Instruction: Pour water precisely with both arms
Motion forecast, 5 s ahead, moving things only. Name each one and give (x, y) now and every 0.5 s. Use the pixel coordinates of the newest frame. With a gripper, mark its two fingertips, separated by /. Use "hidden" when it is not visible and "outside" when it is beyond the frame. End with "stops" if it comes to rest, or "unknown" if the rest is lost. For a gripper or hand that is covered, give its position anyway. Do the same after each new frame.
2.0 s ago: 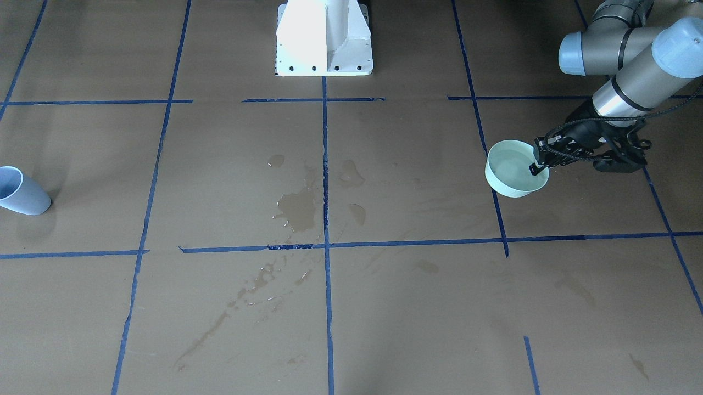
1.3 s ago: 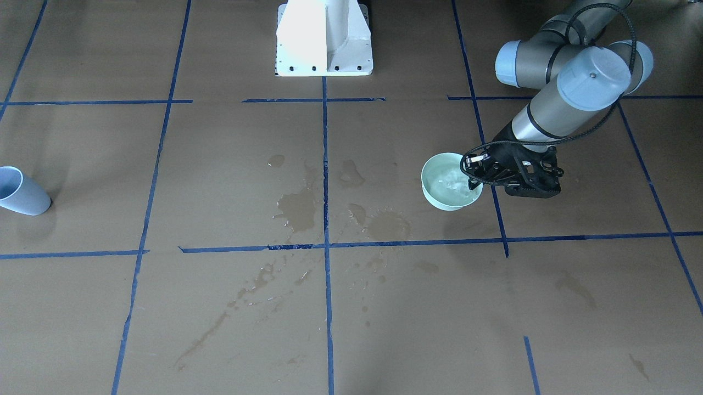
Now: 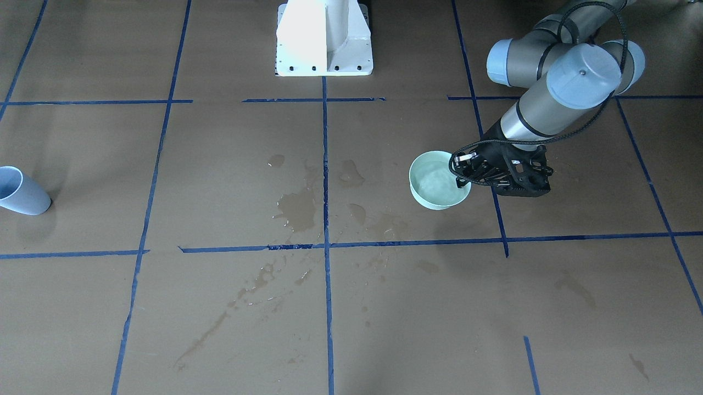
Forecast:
pale green bowl: (439, 180) (394, 174) (364, 173) (343, 174) (328, 174) stops
robot's left gripper: (457, 187)/(456, 187) (416, 180)/(415, 180) (367, 179)/(366, 179) (351, 178)/(350, 178) (348, 176)/(347, 176) (353, 177)/(342, 178) (370, 178)/(338, 180) (417, 170)/(378, 171) (449, 162)/(409, 160) stops
robot's right gripper: outside outside outside outside outside outside outside outside outside outside (18, 137)/outside

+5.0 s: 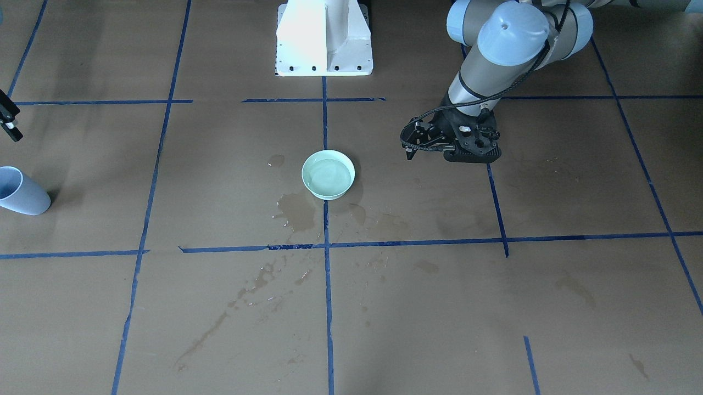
light blue cup: (20, 191) (20, 191) (20, 191) (20, 191) (20, 191) (20, 191) (21, 191) (26, 186) (43, 180) (80, 178) (165, 183)
robot's right gripper: (18, 138)/outside (29, 155)/outside (37, 169)/outside (47, 182)/(2, 187) (43, 190)/outside (47, 196)/(2, 199) (47, 195)/(3, 199) (46, 192)/(8, 197) (70, 179)/(31, 188) (110, 180)/(69, 188) (183, 195)/(142, 203)

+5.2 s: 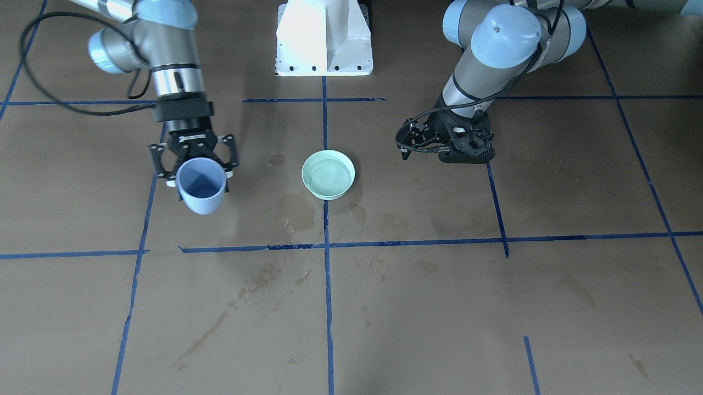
light blue cup: (202, 185) (235, 177) (267, 170) (279, 167) (278, 167) (278, 166) (279, 165) (280, 164) (282, 162) stops
robot's right gripper: (224, 189)/(184, 196) (278, 165)/(243, 165) (289, 171)/(261, 167) (283, 174)/(263, 168) (282, 173)/(268, 166) (280, 172)/(270, 165) (279, 171)/(273, 164) (279, 170)/(275, 163) (280, 168)/(278, 161) stops

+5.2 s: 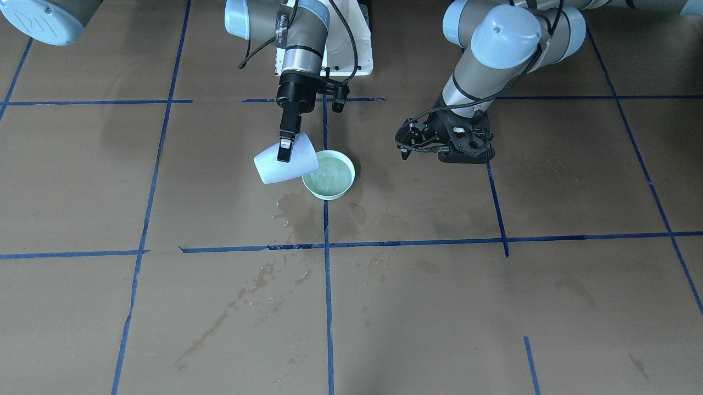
light blue cup: (287, 159) (290, 155) (282, 154) (250, 157) (217, 161) (163, 166) (96, 171) (59, 186) (49, 186) stops
robot's right gripper: (284, 165)/(283, 158) (288, 161)/(284, 153) (297, 159)/(280, 153) (284, 161)/(250, 161) (249, 168)/(208, 168) (185, 174)/(142, 176) (123, 177)/(82, 179) (86, 192)/(48, 195) (69, 192)/(32, 196) (70, 191)/(33, 195) (76, 186)/(33, 193)

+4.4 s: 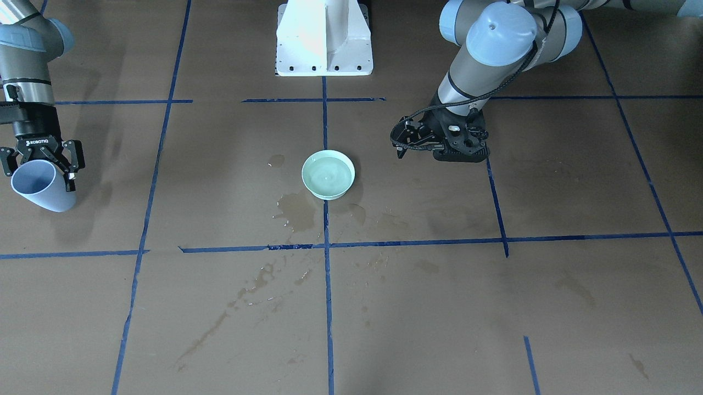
robot's left gripper: (438, 159)/(398, 157) (438, 159)/(398, 157) (438, 158)/(398, 157) (438, 158)/(398, 156) (435, 156)/(395, 155) (422, 152)/(383, 152) (410, 151)/(371, 151) (396, 155)/(357, 158) (379, 163)/(342, 167) (363, 170)/(331, 174) (351, 174)/(342, 175)
robot's right gripper: (69, 191)/(32, 195) (74, 187)/(34, 193) (77, 184)/(34, 191) (60, 172)/(17, 181) (39, 161)/outside outside outside outside outside stops

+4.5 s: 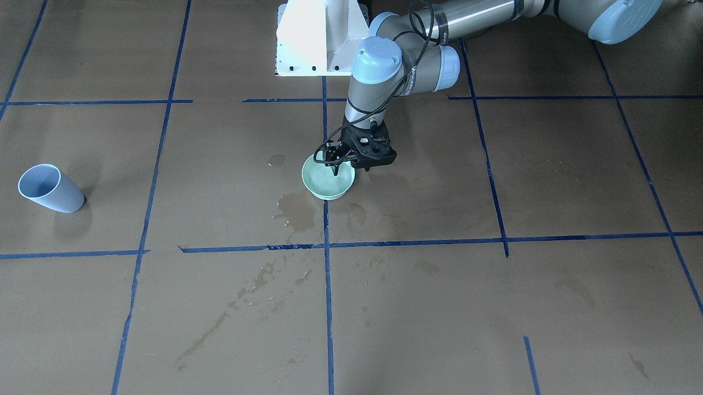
pale green bowl: (328, 174) (335, 174) (342, 174) (370, 173) (449, 171) (522, 166) (581, 156) (594, 162) (598, 171) (594, 175) (584, 176)
robot's left gripper: (363, 170)/(332, 175) (350, 174)/(343, 175) (350, 176)/(349, 176) (386, 175)/(384, 175) (465, 179)/(464, 179) (548, 172)/(547, 171) (601, 163)/(600, 163) (614, 168)/(613, 168) (614, 175)/(613, 175) (610, 182)/(609, 182) (597, 181)/(596, 181)

